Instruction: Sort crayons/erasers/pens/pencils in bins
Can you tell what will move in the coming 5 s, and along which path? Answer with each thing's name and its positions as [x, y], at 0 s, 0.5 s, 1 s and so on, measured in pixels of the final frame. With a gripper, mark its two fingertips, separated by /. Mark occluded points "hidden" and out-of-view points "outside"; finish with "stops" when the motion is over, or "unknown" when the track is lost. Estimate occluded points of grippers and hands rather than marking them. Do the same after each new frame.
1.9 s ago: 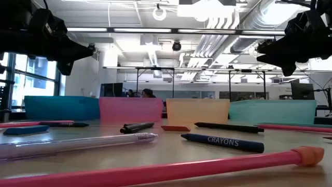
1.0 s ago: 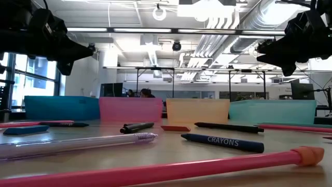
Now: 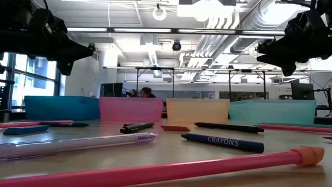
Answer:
robot's right gripper: [259, 53]/[257, 60] [259, 53]/[257, 59] [259, 53]/[257, 59] [259, 53]/[257, 59] [257, 52]/[257, 61] [256, 31]/[254, 41] [255, 19]/[254, 29] [259, 38]/[262, 46] [266, 51]/[269, 58] [276, 70]/[280, 74] [279, 94]/[283, 95]

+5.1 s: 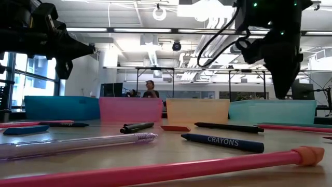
teal pen: [297, 125] [297, 125] [297, 125] [297, 125] [297, 125] [296, 118] [268, 97] [246, 87] [237, 69] [245, 72] [256, 82]
robot's left gripper: [94, 51]/[94, 51] [94, 51]/[94, 51] [94, 51]/[94, 51] [94, 51]/[94, 51] [94, 51]/[94, 51] [94, 51]/[94, 51] [95, 53]/[95, 53] [94, 57]/[94, 57] [94, 61]/[94, 55] [96, 54]/[95, 46] [97, 47]/[96, 39]
robot's right gripper: [280, 99]/[281, 99] [285, 121]/[284, 118] [274, 123]/[274, 121] [281, 130]/[281, 129] [281, 130]/[281, 130] [276, 118]/[276, 118] [245, 91]/[246, 91] [228, 77]/[228, 78] [226, 60]/[226, 61] [234, 50]/[235, 50] [244, 65]/[244, 65]

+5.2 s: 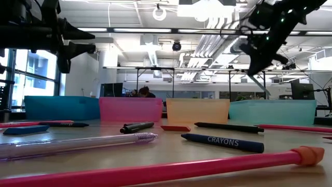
robot's left gripper: [97, 47]/[96, 39] [97, 44]/[96, 36] [96, 23]/[96, 15] [99, 32]/[100, 24] [81, 50]/[85, 43] [63, 69]/[70, 65] [44, 88]/[53, 87] [32, 104]/[42, 106] [30, 117]/[39, 120] [29, 123]/[36, 126] [35, 126]/[37, 127]
robot's right gripper: [250, 77]/[250, 77] [256, 98]/[256, 98] [258, 108]/[259, 108] [257, 107]/[261, 106] [245, 85]/[250, 85] [240, 73]/[244, 73] stops

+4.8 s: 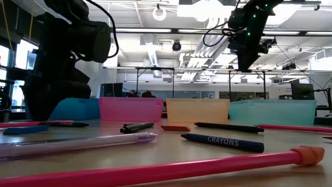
dark crayon: [38, 121] [39, 121] [58, 96] [78, 70] [84, 80] [87, 94] hidden hidden hidden hidden hidden
robot's left gripper: [34, 125]/[37, 127] [36, 125]/[37, 125] [62, 94]/[62, 94] [84, 64]/[84, 64] [87, 79]/[88, 79] [86, 95]/[86, 95] [85, 99]/[86, 100] [91, 94]/[97, 94] [110, 75]/[114, 73] stops
robot's right gripper: [240, 71]/[244, 72] [242, 72]/[246, 72] [242, 63]/[245, 63] [233, 56]/[237, 57] [223, 47]/[227, 50] [227, 50]/[232, 53] [242, 66]/[248, 70] [277, 74]/[282, 78] [323, 75]/[327, 79] outside outside

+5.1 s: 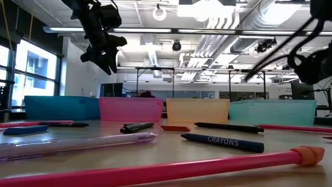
pink pencil: [303, 129] [293, 116] [283, 104] [264, 87] [213, 56] [192, 45] [187, 65] [186, 94] [192, 101] hidden hidden
robot's left gripper: [111, 74]/[115, 73] [108, 76]/[112, 74] [102, 72]/[106, 70] [102, 59]/[104, 57] [100, 58]/[102, 56] [98, 60]/[101, 58] [101, 59]/[105, 57] [103, 59]/[107, 56] [103, 59]/[107, 56] [103, 59]/[107, 56] [100, 60]/[104, 57]
robot's right gripper: outside outside outside [285, 88]/[285, 88] [215, 56]/[216, 56] [194, 53]/[194, 53] [192, 75]/[192, 76] [197, 102]/[197, 102] [205, 110]/[205, 110] [205, 111]/[208, 112] [202, 101]/[208, 102]

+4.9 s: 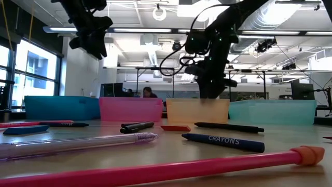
robot's left gripper: [102, 59]/[106, 57] [95, 62]/[101, 59] [98, 60]/[105, 56] [88, 56]/[93, 50] [75, 48]/[82, 41] [53, 64]/[67, 60] [34, 93]/[54, 92] [26, 118]/[49, 119] [12, 136]/[35, 139] [24, 138]/[32, 139] [37, 118]/[44, 118]
robot's right gripper: [202, 103]/[208, 105] [199, 84]/[204, 86] [214, 69]/[219, 71] [218, 69]/[224, 71] [219, 70]/[224, 71] [222, 70]/[225, 71] [222, 70]/[225, 71] [222, 70]/[224, 71] [222, 70]/[224, 71] [222, 70]/[224, 71] [225, 70]/[227, 71]

